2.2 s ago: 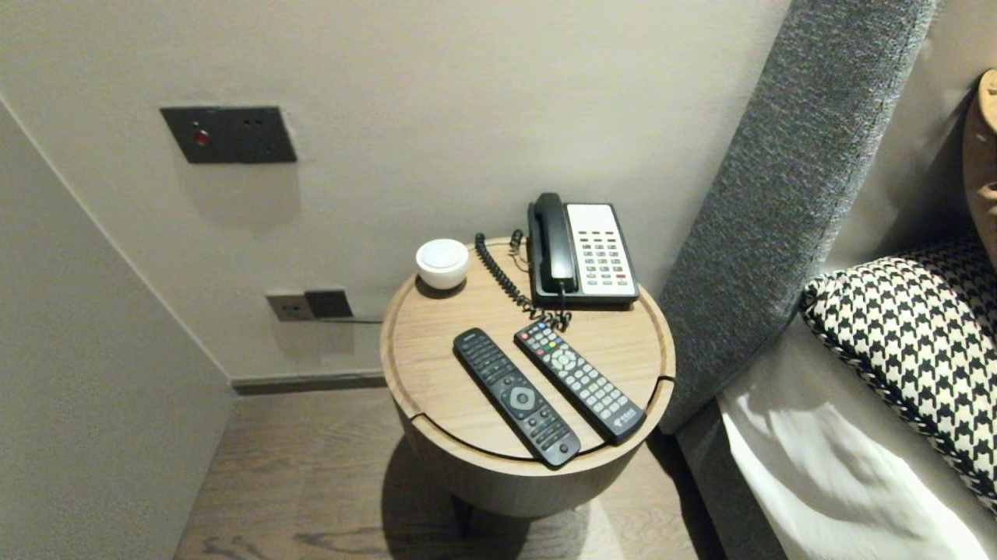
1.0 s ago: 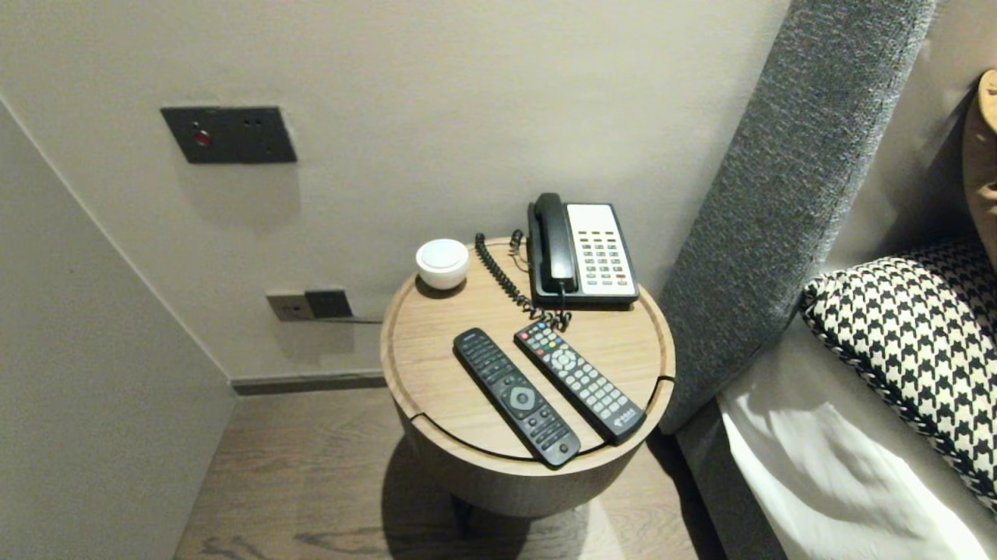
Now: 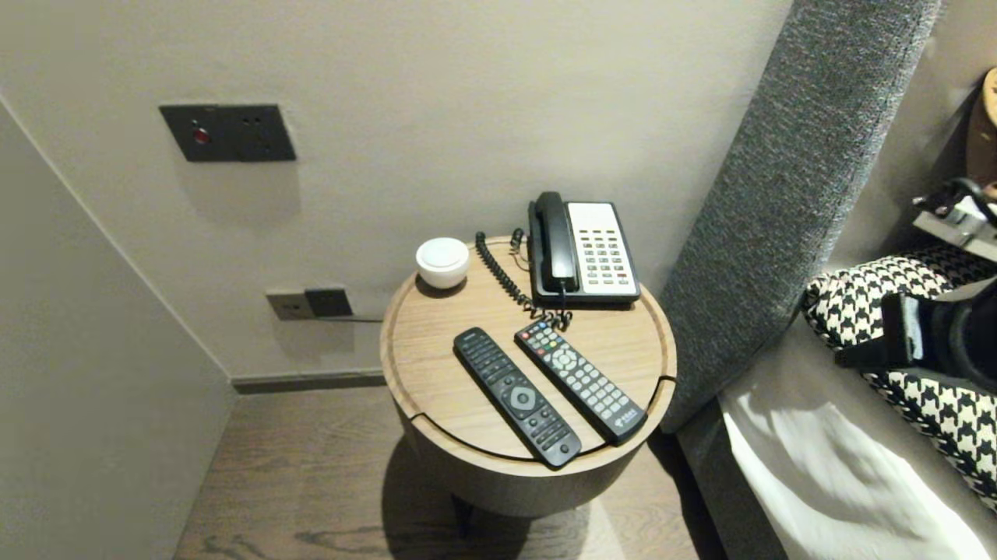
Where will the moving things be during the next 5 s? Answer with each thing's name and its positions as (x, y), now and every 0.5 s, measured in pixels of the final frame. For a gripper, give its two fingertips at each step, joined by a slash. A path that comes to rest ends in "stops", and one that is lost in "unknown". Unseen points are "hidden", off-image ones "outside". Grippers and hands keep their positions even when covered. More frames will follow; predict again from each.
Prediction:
wooden nightstand drawer: (539, 442) (539, 442) (539, 442) (539, 442) (539, 442) (539, 442) (540, 445) (544, 459) (552, 482) (560, 502) (566, 514)
robot's right gripper: (838, 360)/(841, 361) (788, 400)/(791, 401) (728, 406)/(731, 406) (688, 383)/(691, 383) (677, 386)/(680, 387) (663, 382)/(665, 382) (658, 393)/(661, 394) (664, 412)/(667, 413) (678, 444)/(681, 444) (686, 489)/(689, 489) (694, 525)/(697, 525)

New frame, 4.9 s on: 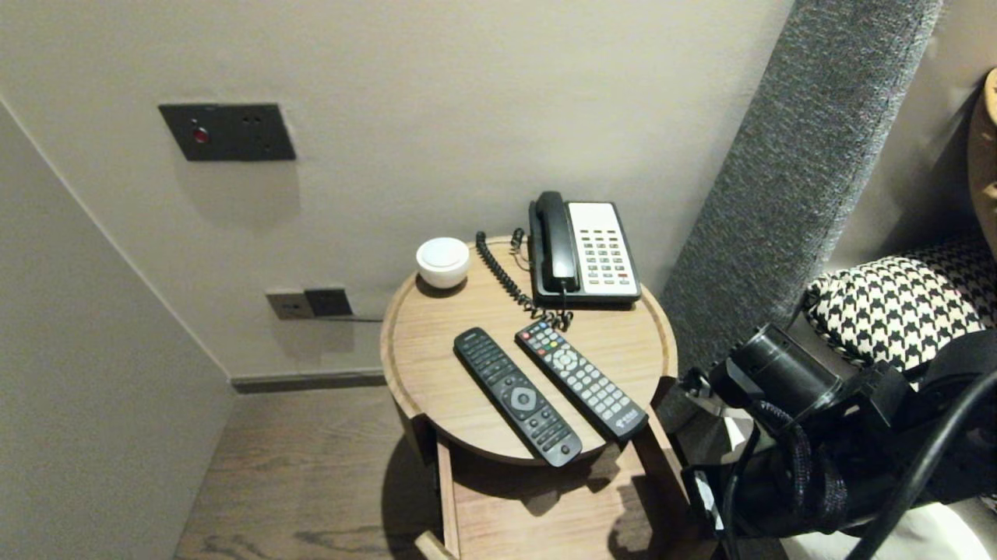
wooden nightstand drawer: (564, 512) (571, 522) (577, 530) stops
robot's right gripper: (691, 517)/(694, 516) (701, 552)/(704, 552) outside outside (708, 547)/(711, 546) (703, 405)/(705, 404) (688, 380)/(690, 379) (608, 340)/(641, 311) (586, 356)/(633, 312) (557, 386)/(606, 333) (559, 391)/(609, 337)

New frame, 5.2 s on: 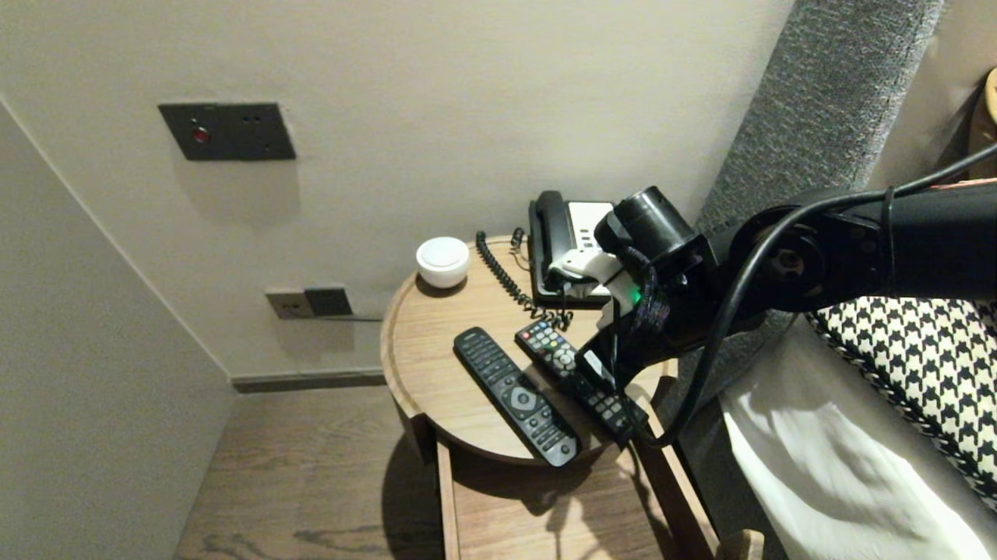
black remote with coloured buttons: (580, 383) (580, 383) (580, 383) (580, 383) (580, 383) (581, 381) (584, 373) (595, 363) (642, 377) (685, 424) (717, 484)
robot's right gripper: (561, 388)/(612, 335) (561, 391)/(611, 339) (550, 385)/(602, 335) (550, 390)/(600, 341) (549, 393)/(599, 344) (560, 383)/(587, 357) (562, 375)/(587, 352) (567, 360)/(594, 338) (611, 376)/(643, 355) (639, 406)/(675, 386) outside/(759, 547)

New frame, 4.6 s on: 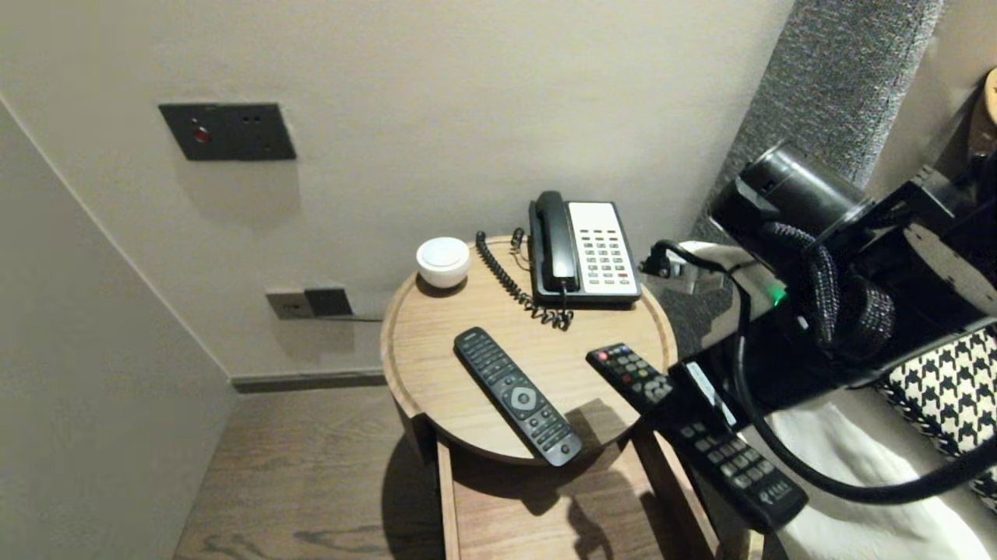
black remote with coloured buttons: (693, 434) (723, 497) (752, 558) (731, 558) (712, 558) (694, 558) (675, 556) (660, 540) (649, 529) (646, 528) (643, 524)
robot's right gripper: (648, 423)/(684, 403) outside outside outside outside outside outside/(696, 547) (648, 556)/(679, 533) (634, 543)/(666, 521) (629, 541)/(661, 519) (622, 534)/(654, 513)

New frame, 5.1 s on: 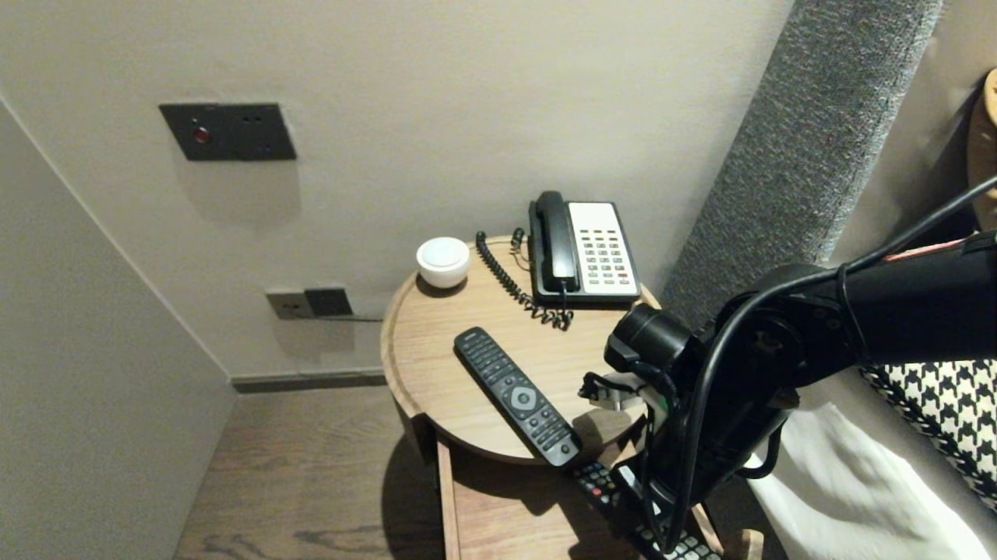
black remote with coloured buttons: (642, 523) (636, 520) (635, 519) (633, 518) (623, 510) (617, 506) (620, 509) (617, 512) stops
robot's right gripper: (619, 531)/(651, 510) (614, 525)/(646, 503) (613, 525)/(645, 504) (610, 521)/(642, 498) (595, 505)/(628, 485) (592, 499)/(625, 480) (594, 505)/(627, 486) (588, 504)/(620, 485) (585, 498)/(618, 480) stops

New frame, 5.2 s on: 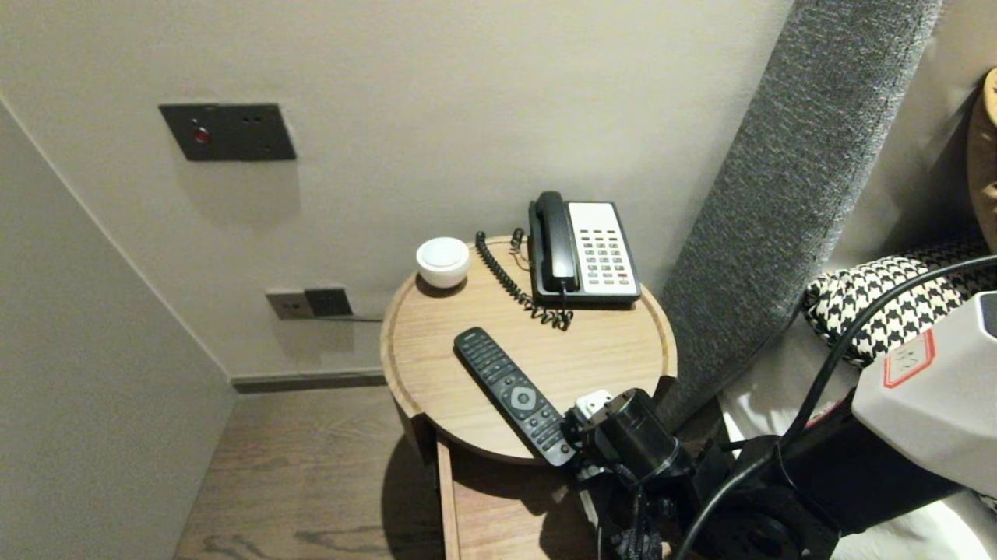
robot's right gripper: (582, 490)/(615, 473) (584, 495)/(616, 479) (580, 499)/(623, 477) (574, 505)/(632, 475) (600, 482)/(631, 467) (646, 471)/(649, 470) (678, 448)/(680, 447) (722, 361)/(725, 360) (687, 280)/(690, 280) (596, 287)/(599, 286) (547, 327)/(552, 326)

